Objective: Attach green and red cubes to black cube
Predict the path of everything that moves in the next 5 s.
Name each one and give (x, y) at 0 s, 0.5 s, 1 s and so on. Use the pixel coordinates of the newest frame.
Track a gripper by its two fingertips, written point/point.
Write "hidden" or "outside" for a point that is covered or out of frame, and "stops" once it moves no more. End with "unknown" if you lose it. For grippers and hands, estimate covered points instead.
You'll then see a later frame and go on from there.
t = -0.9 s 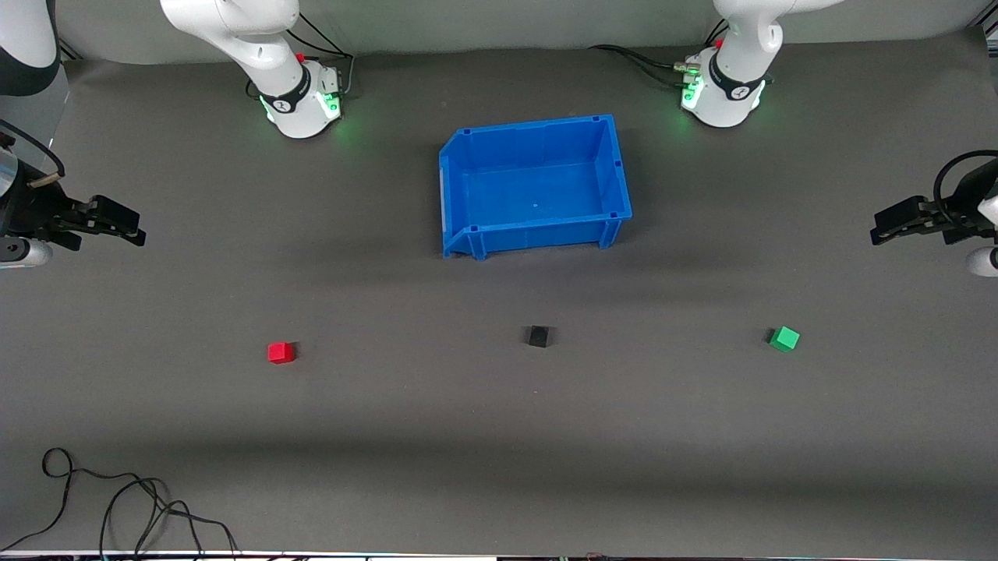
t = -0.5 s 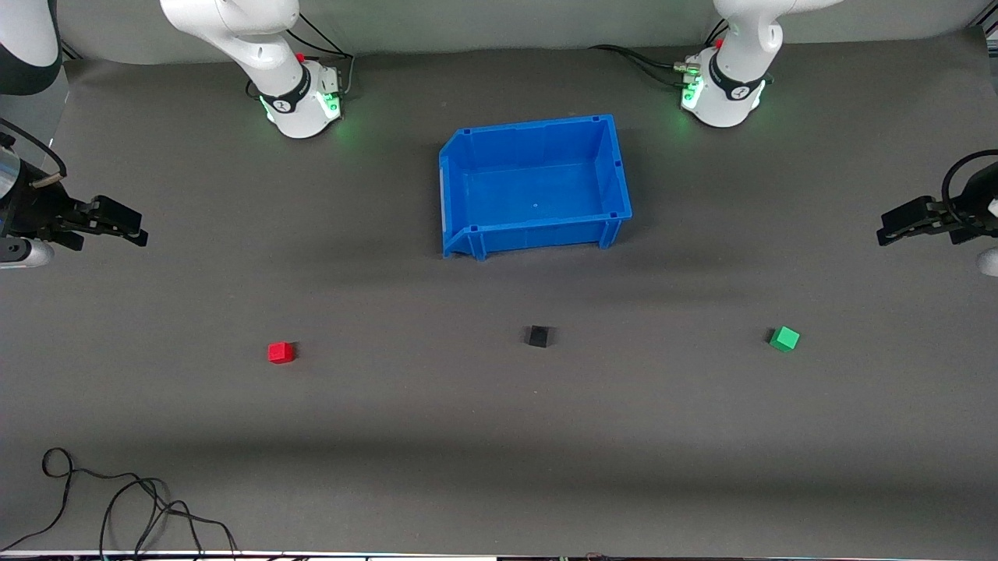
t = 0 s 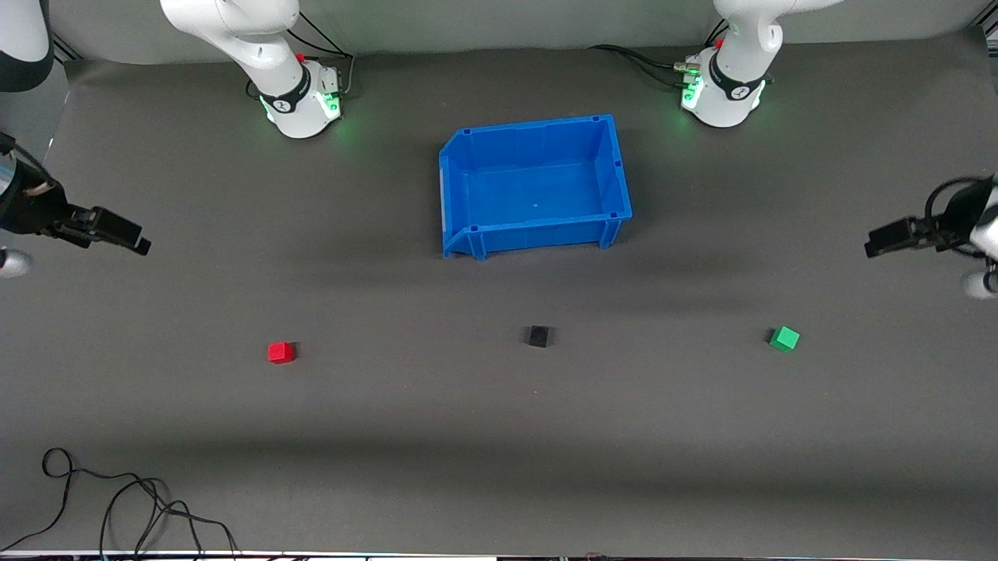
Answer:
red cube: (281, 352) (281, 352) (281, 352) (281, 352) (281, 352) (281, 352) (281, 355) (302, 358) (349, 358) (414, 354) (478, 349)
green cube: (784, 338) (784, 338) (784, 338) (784, 338) (784, 338) (782, 342) (788, 345) (769, 361) (724, 367) (663, 360) (603, 353)
robot's left gripper: (869, 254)/(932, 247) (856, 310)/(902, 285) (829, 342)/(854, 306) (799, 355)/(815, 323) (782, 359)/(796, 330) (783, 359)/(791, 342) (788, 358)/(794, 344) (787, 379)/(792, 362) (739, 386)/(739, 367) (645, 364)/(646, 347) (599, 365)/(600, 348)
robot's right gripper: (93, 243)/(145, 251) (138, 258)/(155, 302) (191, 307)/(198, 354) (239, 334)/(239, 377) (265, 334)/(264, 374) (273, 336)/(272, 375) (278, 348)/(278, 365) (287, 349)/(288, 366) (370, 349)/(371, 368) (455, 348)/(454, 366) (493, 343)/(490, 361)

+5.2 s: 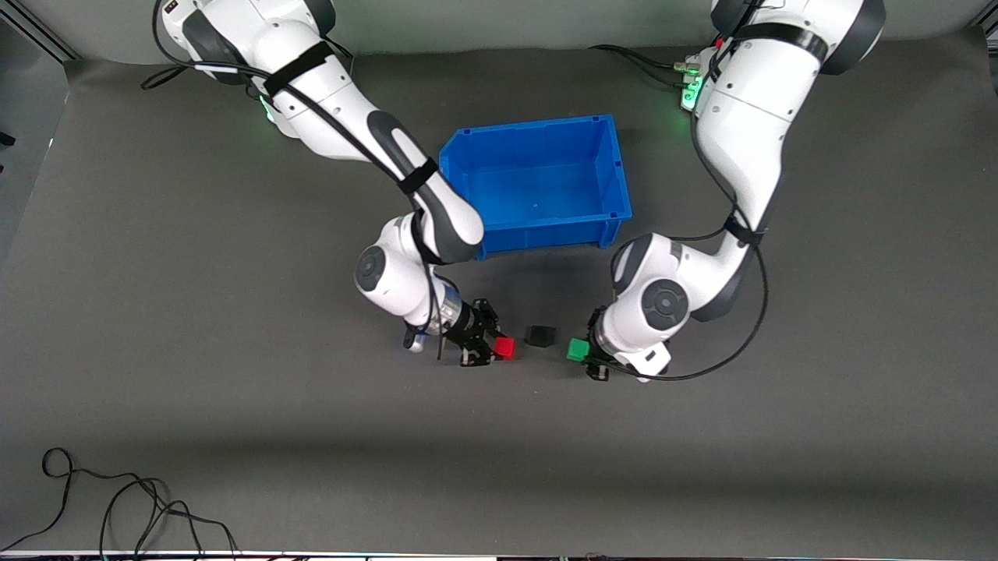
red cube: (504, 347) (515, 344) (519, 343) stops
green cube: (579, 351) (563, 344) (563, 341) (559, 339) stops
robot's left gripper: (584, 362)/(584, 345) (571, 355)/(571, 339) (570, 352)/(570, 336) (567, 350)/(567, 334) (583, 368)/(581, 337) (687, 395)/(688, 349) (769, 377)/(788, 334) (846, 364)/(881, 330) (874, 323)/(931, 303) (860, 292)/(921, 281) (870, 244)/(934, 234)
robot's right gripper: (503, 341)/(499, 358) (513, 338)/(509, 355) (517, 337)/(513, 353) (521, 334)/(517, 350) (523, 332)/(519, 348) (520, 326)/(515, 356) (505, 337)/(509, 373) (433, 351)/(454, 386) (316, 334)/(354, 360) (189, 288)/(244, 300) (81, 276)/(141, 272)

